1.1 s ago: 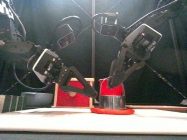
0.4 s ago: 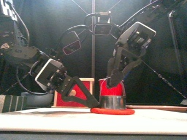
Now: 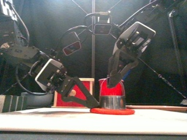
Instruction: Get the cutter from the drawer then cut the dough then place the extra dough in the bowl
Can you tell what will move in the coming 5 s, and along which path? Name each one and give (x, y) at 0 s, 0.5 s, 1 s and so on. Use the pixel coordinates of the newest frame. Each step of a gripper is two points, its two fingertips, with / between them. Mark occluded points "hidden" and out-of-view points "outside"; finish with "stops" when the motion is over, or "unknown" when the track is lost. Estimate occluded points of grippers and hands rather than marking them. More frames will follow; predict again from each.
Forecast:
metal cutter with handle: (112, 96) (117, 69) (154, 93) (158, 99) stops
red dough ring: (112, 111) (112, 111) (112, 108) (109, 107) (101, 110) (101, 110) (101, 110) (99, 96) (93, 63) (60, 67) (42, 80)
left gripper: (98, 108)/(99, 105) (98, 108)/(99, 105) (99, 99)/(100, 97) (99, 89)/(100, 87) (96, 79)/(99, 75) (95, 91)/(98, 88) (95, 103)/(97, 100) (94, 93)/(96, 90) (92, 51)/(94, 49) (61, 57)/(63, 55) (44, 71)/(46, 70)
right gripper: (110, 88)/(108, 86) (117, 62)/(114, 61) (150, 84)/(147, 83) (150, 87)/(147, 86) (147, 83)/(142, 83) (143, 83)/(138, 83) (138, 84)/(135, 83) (135, 84)/(132, 82) (135, 84)/(132, 82) (113, 64)/(110, 61) (103, 57)/(102, 54)

